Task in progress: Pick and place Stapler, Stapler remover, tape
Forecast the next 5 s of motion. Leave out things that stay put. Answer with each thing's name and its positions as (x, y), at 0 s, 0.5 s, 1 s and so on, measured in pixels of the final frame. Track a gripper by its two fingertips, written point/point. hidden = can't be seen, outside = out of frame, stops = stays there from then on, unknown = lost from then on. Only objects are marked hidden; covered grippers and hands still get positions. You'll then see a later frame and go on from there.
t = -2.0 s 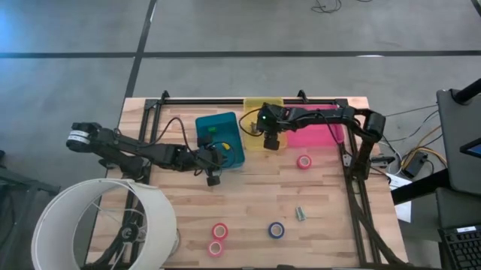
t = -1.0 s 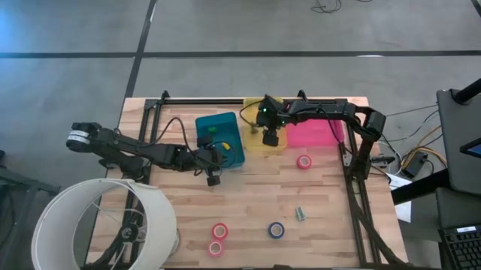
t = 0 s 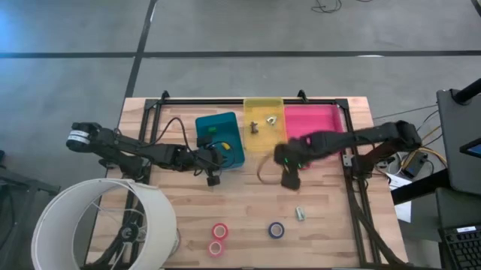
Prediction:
robot's right gripper: (283, 173)/(285, 163) (302, 204)/(308, 197) (298, 215)/(306, 210) (294, 222)/(302, 216) (295, 219)/(301, 214) (294, 217)/(297, 213) (272, 195)/(273, 191) (260, 144)/(261, 139) (270, 135)/(271, 131) (269, 136)/(271, 131) (271, 140)/(275, 133)

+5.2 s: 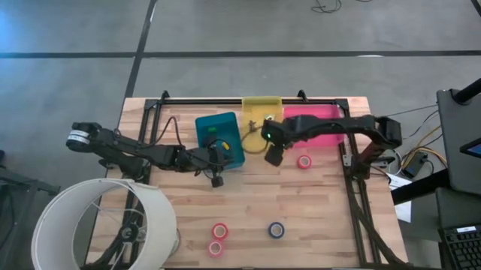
robot's right gripper: (273, 150)/(276, 143) (296, 170)/(301, 164) (298, 166)/(303, 160) (296, 167)/(301, 161) (295, 166)/(298, 163) (282, 158)/(283, 156) (300, 126)/(302, 124) (292, 123)/(293, 122) (292, 123)/(294, 121) (291, 124)/(295, 120) (287, 125)/(292, 120)

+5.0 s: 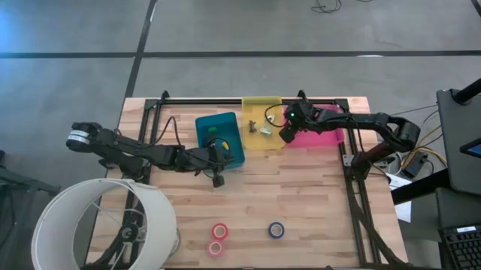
robot's right gripper: (287, 125)/(292, 120) (280, 150)/(284, 142) (286, 212)/(288, 203) (275, 231)/(279, 224) (275, 234)/(277, 226) (277, 227)/(277, 224) (286, 193)/(286, 190) (300, 140)/(301, 138) (307, 117)/(309, 116) (313, 118)/(315, 117) (310, 120)/(313, 117)

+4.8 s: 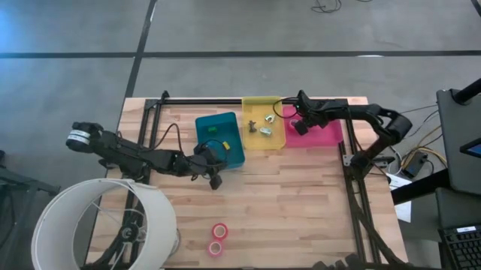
red tape roll: (219, 231) (219, 231) (219, 231) (219, 231) (219, 231) (219, 231) (219, 231) (219, 231) (219, 231) (219, 230) (222, 221)
robot's left gripper: (227, 161)/(228, 163) (227, 161)/(228, 163) (227, 163)/(228, 165) (228, 186)/(227, 189) (227, 208)/(225, 210) (236, 217)/(235, 219) (221, 220)/(221, 222) (220, 219)/(218, 227) (226, 221)/(223, 230) (224, 222)/(222, 228) (228, 216)/(227, 218)
robot's right gripper: (310, 119)/(313, 117) (309, 120)/(314, 116) (306, 118)/(312, 115) (289, 137)/(294, 133) (286, 148)/(290, 143) (286, 144)/(289, 138) (283, 133)/(287, 127) stops

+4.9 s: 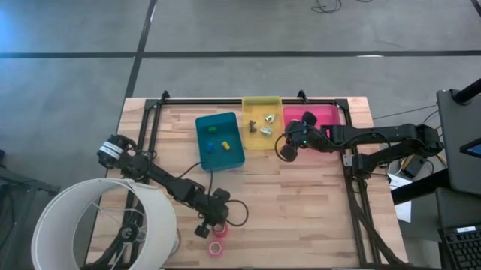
red tape roll: (219, 229) (233, 190) (245, 164) (248, 153) (248, 150) (251, 150) (252, 149) (253, 147) (261, 143) (282, 134) (303, 125)
robot's left gripper: (227, 220)/(226, 222) (236, 179)/(235, 182) (243, 156)/(243, 159) (246, 144)/(247, 146) (244, 142)/(245, 144) (247, 144)/(248, 146) (249, 145)/(250, 147) (248, 145)/(250, 147) (246, 144)/(250, 151) (242, 147)/(246, 153) (242, 150)/(246, 156)
robot's right gripper: (283, 134)/(286, 129) (280, 144)/(282, 140) (267, 158)/(269, 152) (256, 155)/(258, 151) (253, 151)/(256, 147) (253, 151)/(257, 146) (254, 151)/(256, 147) (254, 150)/(256, 146) (259, 143)/(262, 139) (280, 133)/(283, 128) (301, 122)/(305, 119)

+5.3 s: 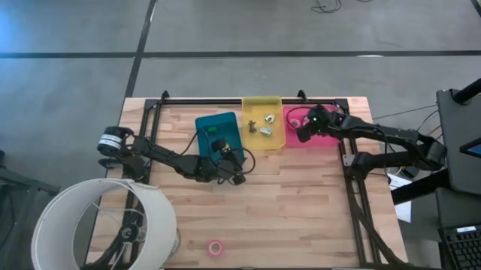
red tape roll: (309, 122) hidden hidden hidden (313, 135) stops
robot's left gripper: (243, 150)/(246, 156) (243, 150)/(246, 156) (243, 150)/(246, 156) (243, 150)/(246, 156) (251, 171)/(252, 178) (238, 217)/(236, 223) (222, 234)/(219, 241) (218, 238)/(215, 245) (220, 241)/(218, 248) (221, 240)/(219, 244) (223, 231)/(222, 233)
robot's right gripper: (306, 126)/(311, 124) (303, 139)/(307, 137) (303, 136)/(308, 132) (309, 130)/(314, 127) (297, 133)/(301, 130) stops

